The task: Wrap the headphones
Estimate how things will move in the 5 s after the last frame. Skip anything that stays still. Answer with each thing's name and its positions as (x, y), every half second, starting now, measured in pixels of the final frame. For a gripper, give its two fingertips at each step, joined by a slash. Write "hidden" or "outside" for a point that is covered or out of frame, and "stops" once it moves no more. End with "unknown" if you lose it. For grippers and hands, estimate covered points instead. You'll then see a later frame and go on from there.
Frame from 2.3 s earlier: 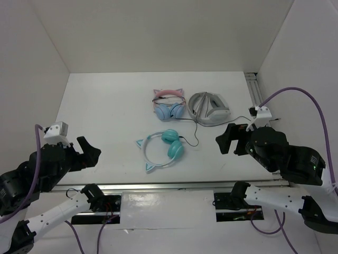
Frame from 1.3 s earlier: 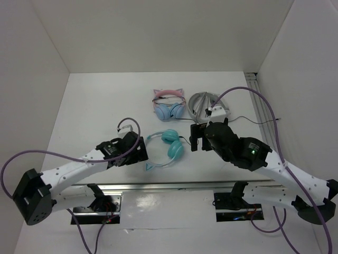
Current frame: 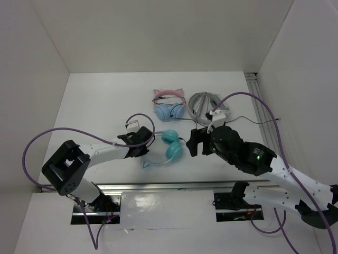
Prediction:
teal cat-ear headphones: (161, 148) (153, 138) (137, 118) (128, 108) (120, 104) (112, 102) (127, 119) (158, 147) (167, 171) (162, 176) (165, 165)
black headphone cable: (219, 125) (217, 128) (210, 134) (205, 135) (203, 133) (199, 132) (203, 128) (204, 134) (197, 142) (192, 147) (190, 149)
robot's left gripper: (141, 152)/(143, 151) (134, 158)/(136, 158) (97, 120)/(99, 119) (95, 106)/(97, 105) (89, 105)/(92, 105) (77, 103)/(80, 103) (95, 116)/(98, 116) (142, 130)/(144, 131) (155, 150)/(155, 151) (151, 150)/(152, 152) (150, 142)/(152, 144)
robot's right gripper: (187, 143)/(205, 137) (189, 146)/(205, 137) (179, 137)/(193, 122) (167, 135)/(178, 123) (172, 129)/(179, 124) (176, 136)/(176, 136) (187, 122)/(187, 122) (188, 120)/(188, 120) (189, 121)/(189, 121) (182, 124)/(182, 124) (160, 140)/(162, 136)

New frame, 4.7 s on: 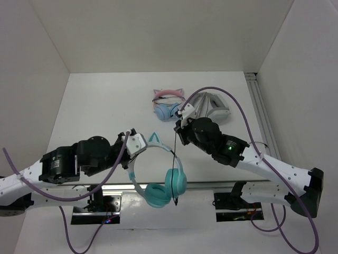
teal cat-ear headphones: (159, 174) (168, 161) (154, 118) (151, 106) (149, 106) (137, 103) (126, 101) (136, 105) (144, 111) (147, 136) (156, 150)
black headphone cable: (190, 148) (190, 149) (160, 125) (149, 115) (147, 112) (142, 115) (137, 121) (140, 127) (144, 128) (149, 140) (163, 144)
robot's left gripper: (146, 146)/(147, 148) (149, 134)/(150, 136) (122, 109)/(124, 109) (118, 103)/(120, 103) (115, 103)/(118, 103) (109, 102)/(111, 102) (96, 103)/(98, 103) (102, 105)/(104, 105) (115, 107)/(117, 108) (121, 128)/(123, 129) (134, 137)/(136, 138)
robot's right gripper: (175, 128)/(175, 128) (157, 143)/(160, 137) (157, 150)/(159, 146) (150, 163)/(155, 154) (153, 149)/(163, 141) (160, 148)/(160, 148) (146, 172)/(146, 172) (143, 185)/(143, 185) (152, 168)/(152, 168) (159, 140)/(159, 140) (176, 109)/(176, 109)

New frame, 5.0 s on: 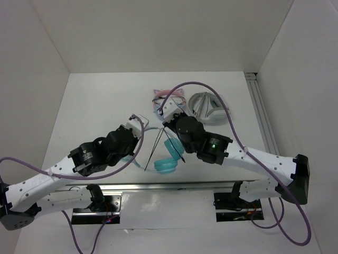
teal cat-ear headphones: (156, 150) (153, 152) (154, 154) (153, 139) (150, 136) (147, 133) (140, 121) (141, 118) (148, 135) (152, 158) (152, 159)
black headphone cable: (163, 144) (163, 142) (159, 146) (156, 133) (152, 132) (148, 130) (141, 121) (140, 121) (146, 136) (152, 154) (153, 158)
robot's left gripper: (135, 137)/(136, 138) (134, 141)/(135, 143) (136, 134)/(138, 135) (125, 121)/(127, 122) (121, 121)/(123, 122) (119, 122)/(121, 123) (109, 119)/(112, 119) (112, 113)/(114, 113) (122, 127)/(124, 127) (134, 144)/(135, 145) (135, 145)/(136, 146)
robot's right gripper: (175, 110)/(175, 110) (172, 106)/(173, 104) (162, 126)/(164, 123) (156, 140)/(158, 138) (151, 146)/(154, 142) (150, 146)/(150, 145) (145, 152)/(145, 152) (139, 176)/(139, 176) (149, 158)/(149, 158) (156, 147)/(156, 147) (164, 134)/(166, 131)

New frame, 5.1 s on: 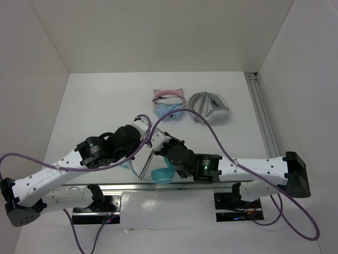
teal cat-ear headphones: (152, 159) (155, 158) (152, 162) (153, 159) (153, 150) (153, 141) (143, 130) (132, 102) (127, 102) (126, 104) (126, 104)
black headphone cable: (153, 159) (158, 155) (156, 159) (156, 156) (155, 146) (154, 137) (144, 127) (130, 100) (124, 101) (125, 102) (125, 103)
robot's left gripper: (135, 145)/(136, 147) (136, 144)/(137, 145) (134, 145)/(135, 146) (134, 144)/(136, 145) (134, 137)/(135, 138) (131, 136)/(132, 136) (120, 131)/(122, 131) (113, 109)/(114, 109) (108, 111)/(110, 110) (105, 112)/(119, 105) (103, 105)/(122, 103)
robot's right gripper: (163, 134)/(165, 131) (164, 133)/(168, 129) (174, 126)/(185, 116) (190, 106)/(209, 101) (201, 90)/(222, 90) (197, 97)/(217, 95) (191, 106)/(210, 103) (186, 117)/(203, 113) (175, 128)/(193, 122) (172, 131)/(190, 125) (186, 131)/(205, 125)

